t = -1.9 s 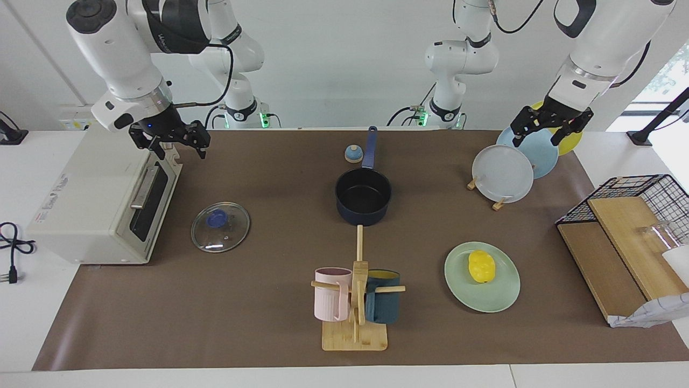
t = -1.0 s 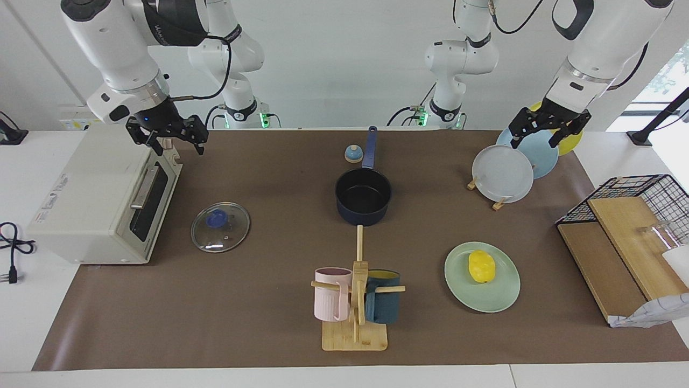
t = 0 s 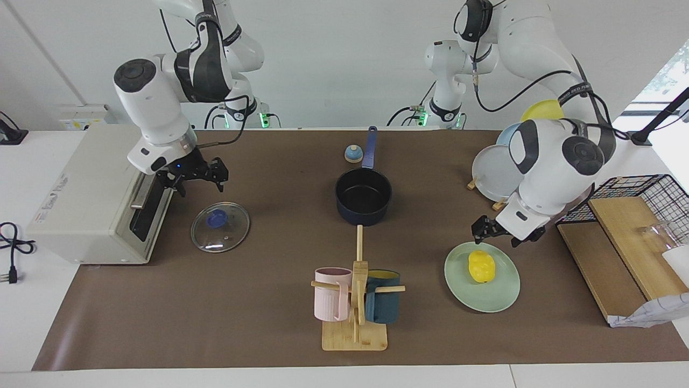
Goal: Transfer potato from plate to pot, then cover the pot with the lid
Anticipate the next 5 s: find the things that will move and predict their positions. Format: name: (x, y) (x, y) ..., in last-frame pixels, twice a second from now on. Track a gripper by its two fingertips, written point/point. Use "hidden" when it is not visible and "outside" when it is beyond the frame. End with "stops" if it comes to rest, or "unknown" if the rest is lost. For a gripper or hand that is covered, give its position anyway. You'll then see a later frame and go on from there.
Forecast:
yellow potato: (481, 266) (481, 266) (481, 266) (486, 266) (486, 264) (480, 239) (449, 208) (377, 186) (367, 191) stops
glass lid with blue knob: (220, 226) (220, 226) (220, 226) (220, 226) (220, 226) (220, 226) (220, 226) (220, 226) (219, 224) (230, 209) (248, 199)
robot's left gripper: (480, 240)/(514, 242) (485, 267)/(517, 271) (480, 268)/(513, 273) (476, 270)/(507, 275) (479, 270)/(500, 274) (483, 262)/(504, 265) (442, 211)/(464, 212) (363, 189)/(383, 190) (356, 194)/(375, 196) (355, 196)/(373, 198) (352, 196)/(370, 198)
robot's right gripper: (184, 192)/(219, 188) (205, 220)/(236, 213) (205, 221)/(235, 215) (201, 222)/(231, 216) (205, 221)/(230, 216) (206, 222)/(230, 217) (205, 223)/(230, 218) (207, 223)/(228, 219) (206, 221)/(228, 216) (217, 204)/(240, 200) (235, 194)/(258, 190)

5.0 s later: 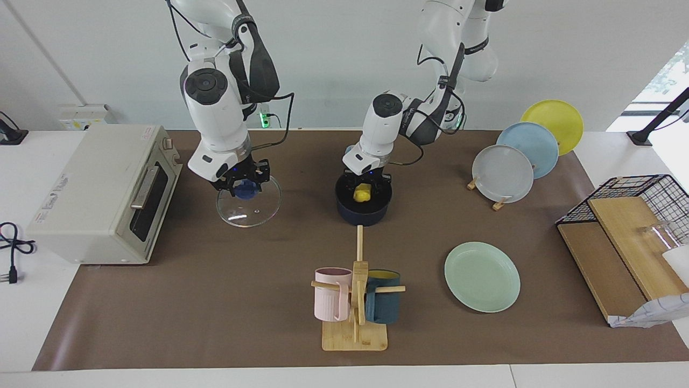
glass lid with blue knob: (248, 199) (255, 198) (260, 196) (293, 191) (353, 182) (363, 187) stops
robot's left gripper: (352, 196)/(370, 198) (353, 197)/(371, 200) (362, 185)/(392, 187) (464, 166)/(498, 167) (525, 155)/(560, 159) (523, 139)/(559, 142) (537, 133)/(575, 135) (521, 147)/(558, 148) stops
robot's right gripper: (234, 194)/(258, 190) (242, 193)/(265, 188) (246, 192)/(270, 187) (277, 185)/(301, 181) (344, 174)/(366, 171) (355, 181)/(376, 179) stops

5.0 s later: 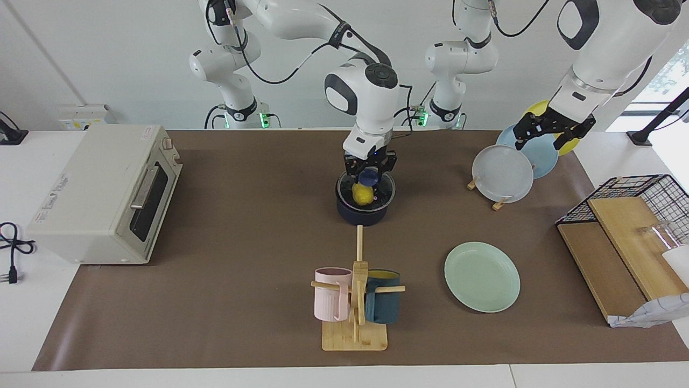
robot's right gripper: (357, 182)/(377, 180) (357, 185)/(377, 183) (355, 186)/(375, 183) (354, 185)/(374, 183) (352, 182)/(372, 181) (348, 182)/(369, 181) (349, 182)/(369, 180) (350, 182)/(371, 181) (354, 184)/(374, 182) (352, 184)/(376, 182) (337, 185)/(367, 184)

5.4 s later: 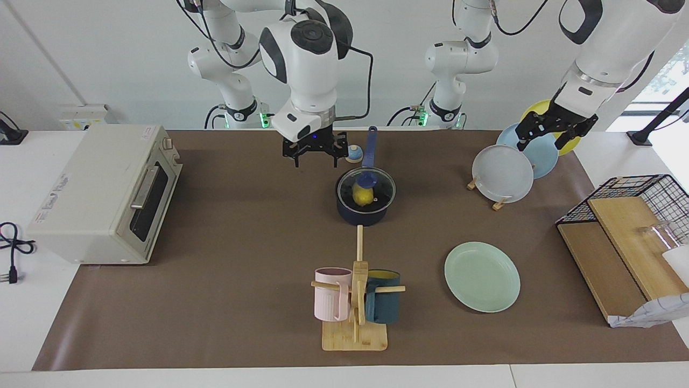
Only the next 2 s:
robot's right gripper: (298, 165)/(333, 166) (239, 146)/(277, 145) (191, 142)/(230, 141) (174, 146)/(213, 145) (165, 147)/(205, 147)

